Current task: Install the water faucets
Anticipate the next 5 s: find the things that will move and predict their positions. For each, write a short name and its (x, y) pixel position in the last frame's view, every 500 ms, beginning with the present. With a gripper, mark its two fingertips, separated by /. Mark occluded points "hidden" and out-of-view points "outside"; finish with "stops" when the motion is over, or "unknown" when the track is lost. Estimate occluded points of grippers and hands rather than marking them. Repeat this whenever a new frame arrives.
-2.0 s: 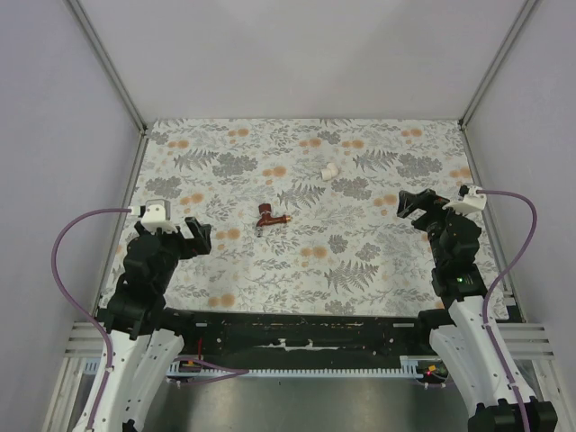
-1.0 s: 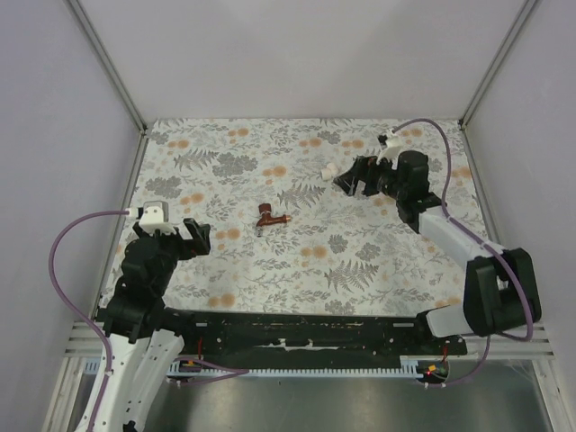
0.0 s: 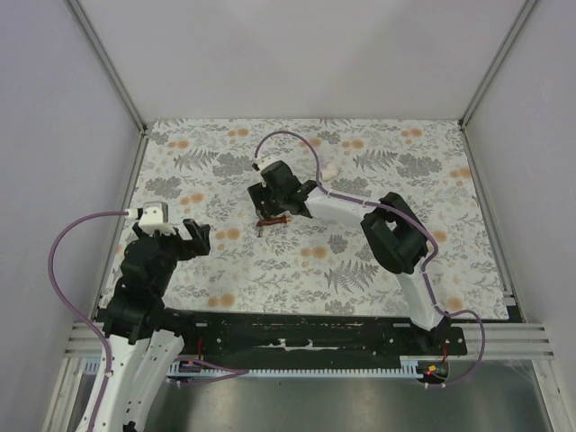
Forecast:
brown faucet with chrome knob: (270, 219) (273, 218) (285, 212) (292, 217) (294, 218) (295, 219) (298, 220) hidden (329, 213) (330, 240) (331, 251)
robot's left gripper: (175, 227)/(207, 225) (191, 225)/(221, 226) (233, 226)/(252, 233) (272, 239)/(287, 250) (287, 232)/(294, 237) (288, 235)/(291, 237) (291, 234)/(295, 236) (289, 232)/(298, 237) (275, 215)/(297, 230) (301, 227)/(311, 257) (317, 235)/(320, 264)
robot's right gripper: (260, 212)/(279, 202) (266, 211)/(276, 206) (277, 203)/(288, 198) (286, 207)/(296, 201) (290, 208)/(300, 203) (293, 210)/(317, 204) (292, 214)/(316, 215) (293, 214)/(300, 214) (320, 205)/(328, 203) (324, 242)/(325, 232) (329, 255)/(327, 245)

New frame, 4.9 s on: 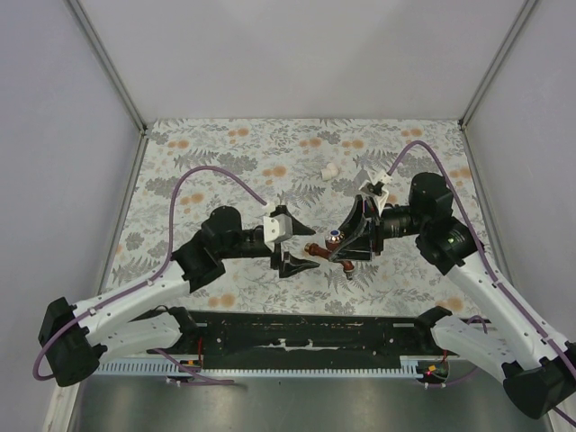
brown faucet with chrome knob: (331, 251) (332, 254) (323, 238) (315, 231) (318, 228) (319, 224) (325, 223) (369, 216) (379, 216) stops
robot's left gripper: (316, 234)/(319, 263) (322, 249)/(321, 260) (308, 237)/(311, 247) (299, 232)/(303, 241) (303, 231)/(307, 240) (306, 227)/(311, 236) (305, 222)/(314, 235) (297, 182)/(320, 195) (316, 165)/(335, 175) (322, 164)/(339, 170) (321, 168)/(335, 172)
robot's right gripper: (329, 255)/(327, 244) (329, 257)/(326, 246) (326, 255)/(326, 230) (322, 239)/(331, 220) (317, 234)/(323, 220) (316, 232)/(320, 224) (321, 230)/(324, 225) (367, 218)/(375, 216) (375, 222)/(384, 220) stops

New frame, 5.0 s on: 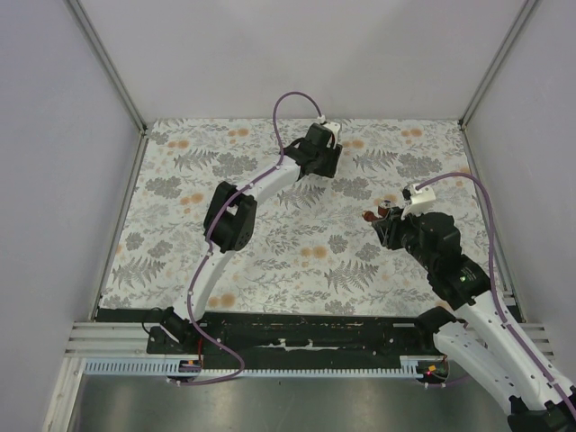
white plastic elbow fitting: hidden hidden hidden hidden hidden hidden (314, 187) hidden hidden hidden (277, 255)
robot's left gripper: (321, 168)/(334, 172) (324, 175)/(333, 178) (305, 199)/(314, 202) (283, 214)/(303, 220) (304, 185)/(325, 191) (304, 197)/(316, 200) (271, 224)/(290, 230) (301, 185)/(320, 194) (308, 189)/(318, 195) (285, 221)/(295, 225) (269, 254)/(285, 256)

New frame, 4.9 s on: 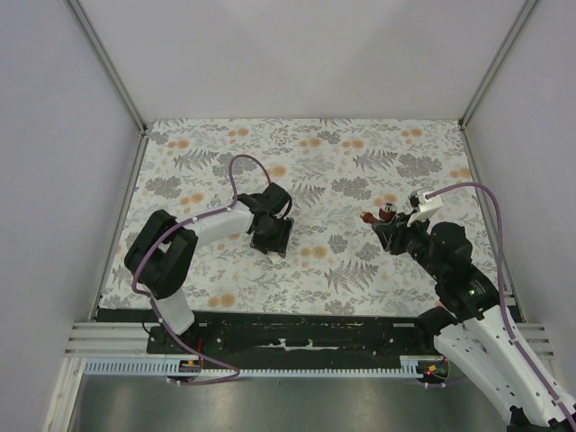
brown faucet with chrome knob: (381, 218) (379, 219) (379, 219) (376, 220) (375, 220) (374, 220) (375, 220) (376, 222) (375, 222) (369, 225) (369, 225)
white plastic elbow fitting: (274, 254) (292, 261) (295, 260) (297, 248) hidden hidden hidden hidden (285, 248) stops
robot's left gripper: (267, 252)/(284, 256) (287, 257)/(303, 258) (291, 254)/(303, 254) (288, 230)/(298, 231) (279, 225)/(289, 229) (282, 235)/(293, 238) (281, 240)/(296, 243) (277, 230)/(307, 235) (265, 218)/(296, 225) (268, 228)/(297, 236) (274, 235)/(299, 246)
robot's right gripper: (373, 225)/(381, 222) (372, 226)/(380, 223) (372, 226)/(380, 223) (369, 228)/(376, 225) (368, 227)/(376, 224) (368, 227)/(375, 224) (368, 227)/(376, 224) (369, 228)/(377, 225) (370, 226)/(378, 223) (363, 232)/(369, 228) (361, 234)/(367, 229)

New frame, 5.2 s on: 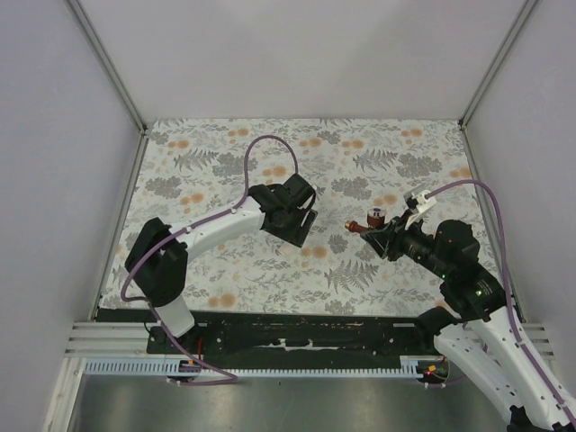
brown faucet with chrome knob: (369, 225) (370, 225) (370, 225) (371, 225) (370, 224) (370, 222) (352, 210) (333, 195) (323, 186) stops
white plastic elbow fitting: (285, 248) (285, 248) (285, 248) (285, 248) hidden hidden (278, 219) (276, 201) (276, 192) (277, 188) (277, 187)
robot's left gripper: (278, 234)/(299, 244) (280, 238)/(294, 245) (280, 242)/(295, 249) (280, 245)/(294, 252) (283, 247)/(293, 252) (279, 241)/(290, 245) (269, 200)/(278, 202) (274, 193)/(278, 193) (281, 189)/(280, 185) (283, 184)/(281, 178) (283, 185)/(281, 178)
robot's right gripper: (362, 233)/(368, 229) (363, 232)/(370, 228) (363, 232)/(370, 229) (363, 233)/(370, 229) (364, 233)/(370, 229) (363, 230)/(370, 226) (346, 215)/(352, 209) (329, 198)/(333, 189) (320, 187)/(322, 175) stops

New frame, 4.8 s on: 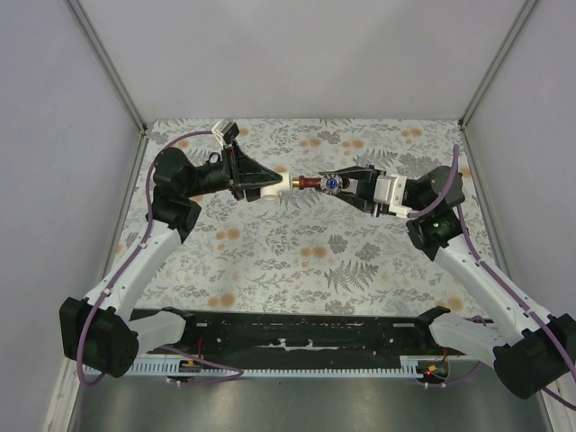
brown faucet with chrome knob: (320, 184) (319, 184) (319, 187) (318, 185) (317, 182) (316, 180) (314, 179) (311, 178) (308, 176) stops
white plastic elbow fitting: (277, 186) (277, 189) (277, 191) (277, 187) (276, 183) (274, 180) (272, 178) (269, 179) (267, 176) (265, 171) (264, 171)
robot's left gripper: (283, 185)/(281, 177) (285, 188)/(283, 180) (286, 192)/(284, 184) (287, 189)/(286, 180) (285, 186)/(285, 179) (286, 183)/(285, 179) (284, 175)/(281, 171) (280, 179)/(279, 171) (279, 177)/(277, 168) (277, 169)/(275, 162) (274, 168)/(274, 164)
robot's right gripper: (318, 185)/(320, 173) (315, 186)/(316, 174) (315, 189)/(317, 177) (317, 185)/(318, 173) (312, 188)/(312, 176) (309, 187)/(310, 175) (307, 182)/(308, 169) (305, 183)/(306, 171) (302, 181)/(303, 169) (301, 177)/(303, 165) (300, 183)/(302, 172)

